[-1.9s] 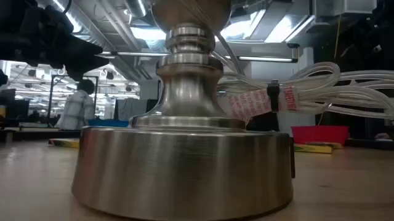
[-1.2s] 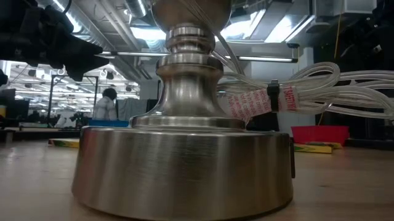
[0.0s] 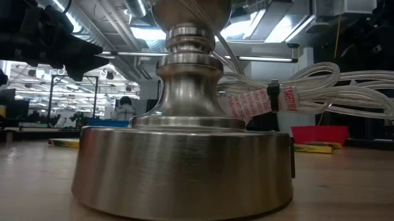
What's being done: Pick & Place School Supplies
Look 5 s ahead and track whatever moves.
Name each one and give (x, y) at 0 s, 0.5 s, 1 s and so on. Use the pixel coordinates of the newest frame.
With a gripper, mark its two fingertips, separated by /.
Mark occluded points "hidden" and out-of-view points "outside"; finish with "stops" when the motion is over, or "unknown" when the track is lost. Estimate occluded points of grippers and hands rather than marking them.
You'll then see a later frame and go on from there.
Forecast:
robot's left gripper: (109, 62)/(103, 52) (109, 62)/(103, 52) (109, 62)/(103, 52) (111, 53)/(106, 39) outside outside outside outside outside outside outside
robot's right gripper: (313, 67)/(310, 70) (302, 53)/(303, 60) (303, 14)/(301, 23) outside outside outside outside/(386, 45) (345, 91)/(333, 89) (350, 118)/(319, 111) (340, 136)/(311, 128) (333, 145)/(309, 138)

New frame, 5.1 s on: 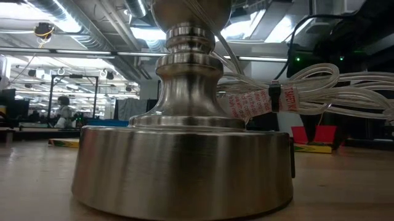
yellow crayon box: (324, 145) (321, 144) (313, 126) (313, 107) (312, 113) (312, 125) hidden hidden hidden hidden hidden
robot's right gripper: (332, 144)/(310, 138) (321, 142)/(311, 138) (281, 103)/(279, 102) (307, 98)/(310, 97) (305, 103)/(310, 101) (304, 106)/(313, 102) (285, 74)/(288, 83) (295, 108)/(294, 105) (306, 138)/(310, 134) (305, 149)/(307, 142) (306, 152)/(308, 147)

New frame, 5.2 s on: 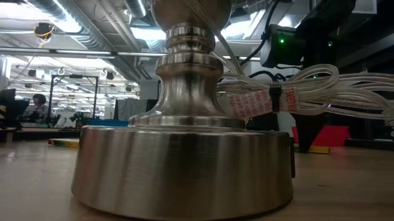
yellow crayon box: (309, 149) (300, 129) (311, 115) (320, 106) hidden hidden hidden hidden hidden hidden hidden
robot's left gripper: outside outside outside outside outside outside outside (65, 24)/(56, 19) (49, 96)/(25, 91) (76, 111)/(79, 105) (62, 119)/(91, 114)
robot's right gripper: (305, 151)/(307, 148) (286, 125)/(294, 125) (287, 99)/(297, 100) (305, 100)/(317, 98) (310, 106)/(323, 102) (263, 94)/(277, 102) (265, 38)/(275, 56) outside outside outside outside

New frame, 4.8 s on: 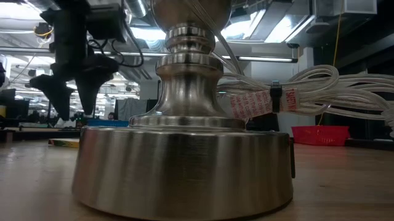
yellow crayon box: (68, 143) (68, 143) (68, 143) (71, 144) (74, 144) (81, 144) hidden (126, 49) hidden hidden hidden
robot's left gripper: (67, 120)/(88, 115) (76, 117)/(107, 107) (55, 138)/(92, 132) (62, 145)/(96, 140) (66, 145)/(97, 141) (72, 144)/(90, 141) (85, 124)/(100, 120) (117, 69)/(124, 61) (147, 8)/outside outside outside

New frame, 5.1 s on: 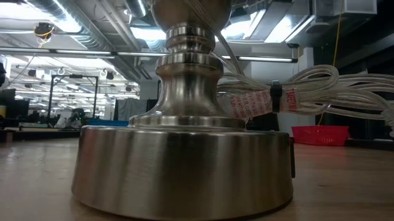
yellow crayon box: hidden hidden hidden hidden hidden hidden hidden hidden (253, 15) (297, 67) (318, 103)
robot's right gripper: outside outside outside outside outside outside outside outside outside (303, 56)/(306, 57) (320, 91)/(323, 90)

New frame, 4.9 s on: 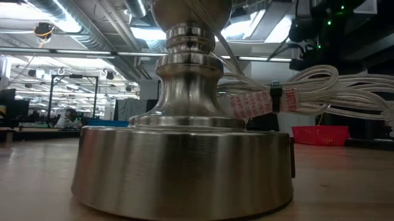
yellow crayon box: (316, 100) (327, 115) (328, 119) hidden hidden hidden hidden hidden hidden hidden hidden
robot's left gripper: outside outside outside outside outside outside (102, 67)/(113, 62) (115, 118)/(127, 109) (133, 130)/(147, 123) (131, 145)/(146, 141) (138, 132)/(140, 132)
robot's right gripper: (319, 88)/(322, 88) (330, 98)/(333, 97) (329, 109)/(333, 109) (314, 101)/(327, 101) (295, 42)/(303, 53) outside outside outside outside outside outside

